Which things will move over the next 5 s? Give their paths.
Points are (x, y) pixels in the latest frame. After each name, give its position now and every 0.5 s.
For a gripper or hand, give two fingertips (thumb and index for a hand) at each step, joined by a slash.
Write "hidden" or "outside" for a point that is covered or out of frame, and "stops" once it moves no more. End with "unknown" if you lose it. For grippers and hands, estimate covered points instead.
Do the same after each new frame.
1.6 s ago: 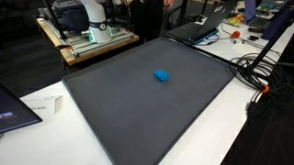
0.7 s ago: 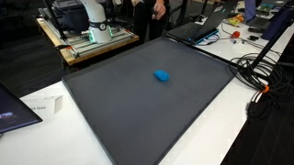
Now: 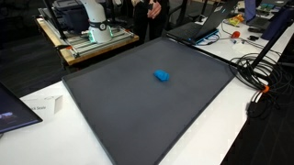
thin stick tool with blue tip: hidden hidden hidden hidden hidden hidden hidden (164, 14) (174, 24) (183, 36) (185, 51)
human hand on the left: (151, 10)/(149, 16) (151, 7)/(149, 13) (151, 4)/(149, 9) (149, 3)/(147, 7) (138, 1)/(136, 3) (135, 2)/(133, 5) outside outside outside outside outside
human hand on the right: (152, 11)/(152, 17) (152, 9)/(152, 14) (151, 6)/(152, 11) (151, 6)/(152, 11) (157, 10)/(157, 15) (167, 15)/(168, 20) (169, 8)/(169, 12) outside outside (170, 6)/(170, 10) outside
gripper: (143, 6)/(154, 2) (144, 1)/outside (146, 0)/outside outside outside (159, 1)/outside (164, 13)/(166, 12) (167, 15)/(168, 14) (175, 17)/(176, 16) (185, 32)/(186, 31) (187, 46)/(188, 46)

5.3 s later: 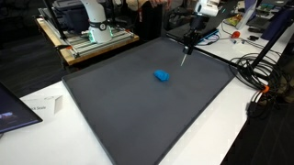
thin stick tool with blue tip: (184, 58) (181, 67) (178, 73) (175, 76) (174, 76) (172, 72) (173, 71) (176, 72) (178, 73) stops
human hand on the left: (161, 1)/(156, 6) (160, 3)/(154, 7) (159, 3)/(153, 9) (159, 4)/(154, 10) (159, 4)/(154, 11) (158, 5)/(155, 12) (156, 7)/(154, 14) (151, 8)/(149, 16) (146, 9)/(144, 17) outside outside
gripper: (186, 53)/(188, 53) (184, 64)/(185, 64) (181, 68)/(182, 69) (178, 71)/(179, 71) (177, 72)/(178, 72) (177, 66)/(178, 67) (177, 65)/(178, 66) (181, 68)/(182, 68) (181, 70)/(182, 70) stops

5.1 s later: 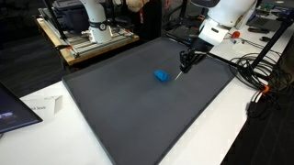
thin stick tool with blue tip: (179, 74) (175, 76) (171, 78) hidden hidden hidden hidden hidden hidden hidden hidden
gripper: (182, 70)/(184, 70) (176, 75)/(178, 75) (172, 76)/(174, 76) (169, 77)/(172, 76) (169, 79)/(171, 78) (168, 79)/(171, 79) (163, 82)/(166, 81) (157, 80)/(160, 79) (154, 75)/(156, 73) stops

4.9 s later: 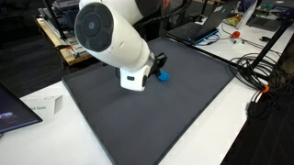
thin stick tool with blue tip: hidden (162, 76) (163, 81) (166, 79) (168, 76) (170, 73) (174, 69) (174, 63) (168, 62) (157, 65) (151, 59)
gripper: (155, 74)/(157, 72) (157, 77)/(159, 75) (158, 82)/(160, 80) (160, 79)/(161, 77) (163, 72)/(165, 70) (165, 70)/(167, 68) (169, 66)/(171, 64) (170, 59)/(172, 58) (165, 57)/(166, 56) (153, 62)/(154, 61) (147, 57)/(148, 55)

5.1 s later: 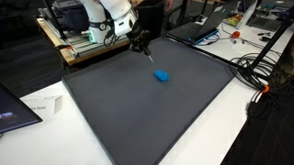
thin stick tool with blue tip: (150, 58) (153, 54) (153, 64) (154, 72) (156, 75) (157, 75) (157, 75) (158, 73) (158, 72) stops
gripper: (147, 55)/(148, 53) (148, 51)/(150, 49) (149, 61)/(150, 60) (148, 71)/(150, 70) (151, 73)/(153, 72) (152, 73)/(154, 72) (152, 73)/(154, 72) (154, 71)/(155, 70) (154, 71)/(156, 69) (152, 70)/(154, 69) (152, 68)/(154, 67)

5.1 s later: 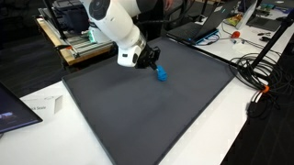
blue clay lump: (162, 73) (162, 73) (157, 74) stops
thin stick tool with blue tip: (158, 70) (159, 67) (162, 63) (164, 67) (161, 68) (159, 69) (160, 70) (162, 72) (163, 74) (163, 74) (165, 73)
gripper: (152, 68)/(154, 66) (154, 65)/(156, 63) (157, 61)/(159, 59) (160, 63)/(162, 62) (155, 67)/(157, 65) (153, 69)/(155, 67) (154, 69)/(156, 68) (158, 72)/(159, 70) (155, 74)/(157, 72) (155, 73)/(157, 71) (159, 72)/(160, 70)

